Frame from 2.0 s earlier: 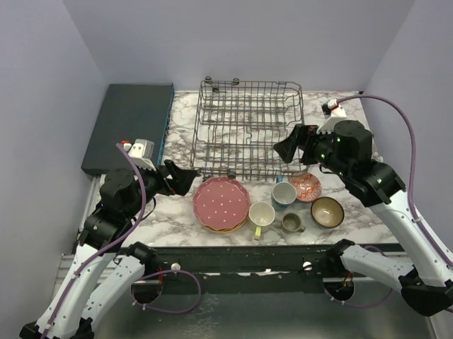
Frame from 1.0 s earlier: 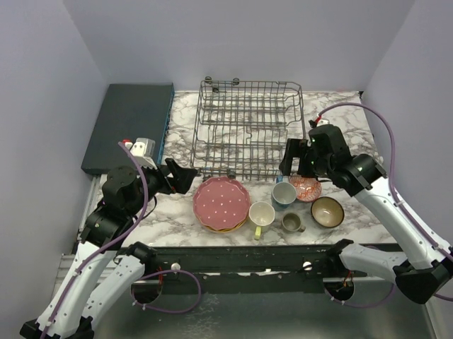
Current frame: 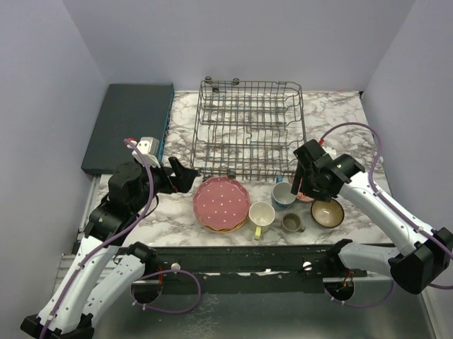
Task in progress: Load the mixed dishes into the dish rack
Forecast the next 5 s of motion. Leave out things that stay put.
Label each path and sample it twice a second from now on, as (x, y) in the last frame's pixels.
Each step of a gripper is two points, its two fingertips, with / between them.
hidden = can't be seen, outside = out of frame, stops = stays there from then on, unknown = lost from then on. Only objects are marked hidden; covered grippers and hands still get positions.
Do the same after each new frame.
dark bowl with tan interior: (327, 212) (327, 212) (327, 212) (327, 212) (327, 212) (326, 214) (326, 218) (323, 214) (311, 199) (298, 184) (285, 171)
robot's left gripper: (173, 168)/(196, 170) (174, 169)/(197, 171) (175, 169)/(198, 172) (175, 169)/(198, 172) (175, 169)/(198, 172) (175, 170)/(198, 172) (175, 170)/(197, 172) (175, 170)/(197, 172) (176, 170)/(198, 173) (179, 171)/(201, 174) (189, 177)/(208, 180)
robot's right gripper: (297, 192)/(316, 197) (308, 204)/(323, 211) (307, 209)/(320, 214) (307, 207)/(316, 212) (308, 210)/(315, 213) (310, 212)/(312, 213) (312, 213)/(312, 213) (314, 209)/(314, 209) (317, 193)/(317, 193) (305, 177)/(305, 177) (281, 170)/(281, 170)

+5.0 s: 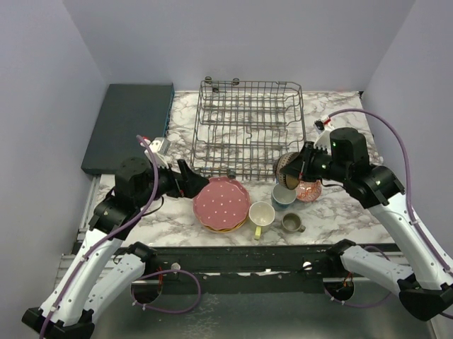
dark bowl with tan interior: (287, 170) (262, 181) (238, 192) (223, 204) (219, 209) (217, 213) (217, 213) (218, 210) (219, 208) (217, 207) (214, 206)
robot's left gripper: (189, 176)/(208, 179) (197, 177)/(214, 178) (202, 176)/(218, 173) (197, 186)/(216, 182) (192, 196)/(212, 194) (191, 195)/(211, 193) (190, 197)/(210, 197) (193, 199)/(209, 199) (199, 203)/(208, 203) (203, 205)/(208, 205) (202, 206)/(206, 207)
robot's right gripper: (283, 170)/(283, 170) (267, 183)/(267, 183) (239, 202)/(239, 202) (221, 216)/(221, 216) (219, 217)/(219, 217) (218, 232)/(218, 232) (226, 232)/(226, 232) (223, 227)/(223, 227) (228, 225)/(228, 225) (224, 222)/(224, 222) (224, 222)/(222, 215)

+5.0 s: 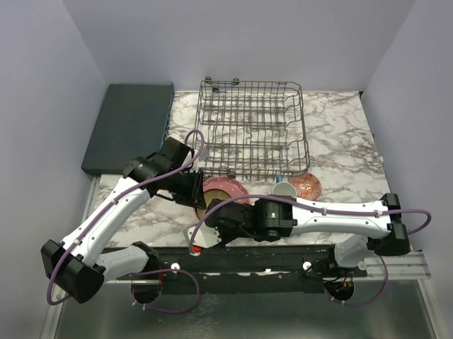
dark bowl with tan interior: (214, 206) (213, 203) (214, 201) (211, 189) (209, 179) (210, 179) (210, 178) (210, 176) (210, 175) (208, 176) (205, 178)
robot's left gripper: (202, 207)/(206, 207) (202, 208)/(205, 208) (204, 201)/(207, 201) (200, 190)/(202, 190) (201, 181)/(203, 181) (204, 180)/(205, 179) (204, 178)/(205, 178) (205, 176)/(206, 176) (205, 175)/(206, 175) (205, 176)/(206, 176) (202, 178)/(204, 178)
robot's right gripper: (225, 222)/(222, 214) (234, 219)/(233, 197) (238, 184)/(251, 165) (242, 163)/(262, 152) (235, 173)/(249, 170) (230, 172)/(236, 172) (225, 172)/(228, 172) (222, 177)/(224, 175) (220, 180)/(221, 178) (217, 181)/(220, 179) (212, 181)/(218, 181)

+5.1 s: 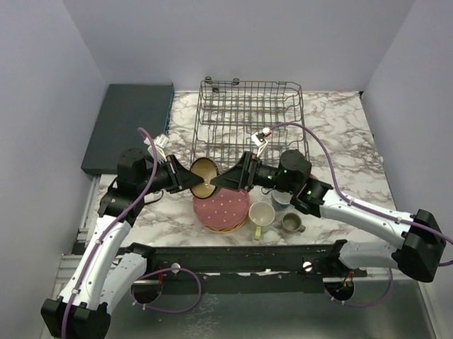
dark bowl with tan interior: (205, 178) (204, 178) (205, 179) (218, 165) (233, 150) (252, 139) (259, 145) (263, 151) (268, 156) (267, 160) (264, 164)
robot's left gripper: (202, 179)/(203, 178) (200, 179)/(202, 179) (199, 180)/(203, 179) (195, 178)/(205, 176) (190, 178)/(202, 177) (188, 182)/(201, 181) (188, 184)/(201, 185) (189, 186)/(202, 187) (191, 188)/(203, 190) stops
robot's right gripper: (211, 181)/(218, 181) (211, 180)/(217, 180) (212, 179)/(218, 179) (217, 170)/(228, 169) (227, 153)/(244, 149) (241, 138)/(260, 133) (246, 144)/(264, 137) (252, 150)/(268, 142) (259, 155)/(275, 148) (259, 159)/(274, 152) (257, 160)/(274, 152)

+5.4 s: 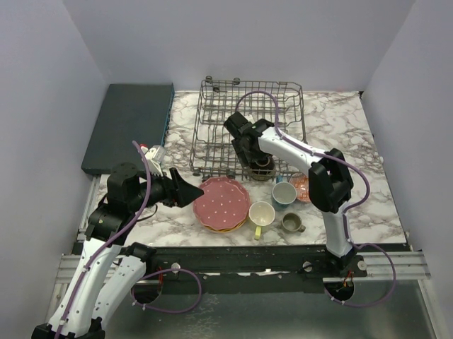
robot's right gripper: (251, 163)/(271, 155) (247, 161)/(268, 154) (246, 144)/(270, 139) (262, 151)/(287, 148) (280, 173)/(306, 175) (295, 188)/(316, 197) (308, 186)/(321, 197) (311, 194)/(321, 203) (311, 194)/(319, 201) (315, 199)/(316, 200) (316, 199)/(316, 199)

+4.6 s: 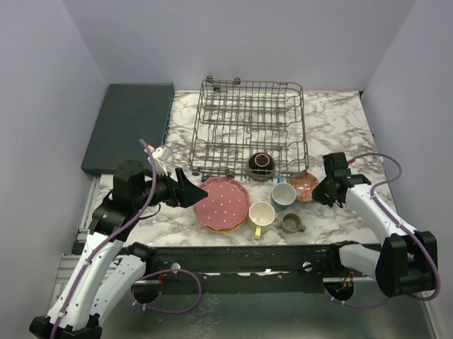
orange patterned bowl: (304, 187) (304, 188) (308, 190) (312, 191) (317, 186) (314, 170) (301, 157) (269, 160) (241, 163) (225, 168) (212, 173)
robot's left gripper: (194, 190)/(208, 193) (193, 190)/(207, 193) (193, 190)/(206, 194) (193, 191)/(206, 196) (194, 193)/(207, 197) (195, 192)/(208, 196) (195, 191)/(209, 194) (193, 189)/(210, 190) (195, 184)/(212, 182) (193, 180)/(210, 177) (188, 179)/(203, 176)
robot's right gripper: (316, 199)/(316, 199) (317, 199)/(317, 199) (323, 197)/(323, 197) (328, 199)/(328, 199) (334, 197)/(334, 197) (333, 179)/(333, 179) (321, 161)/(321, 161) (287, 159)/(287, 159) (257, 162)/(257, 162) (239, 163)/(239, 163) (227, 169)/(227, 169)

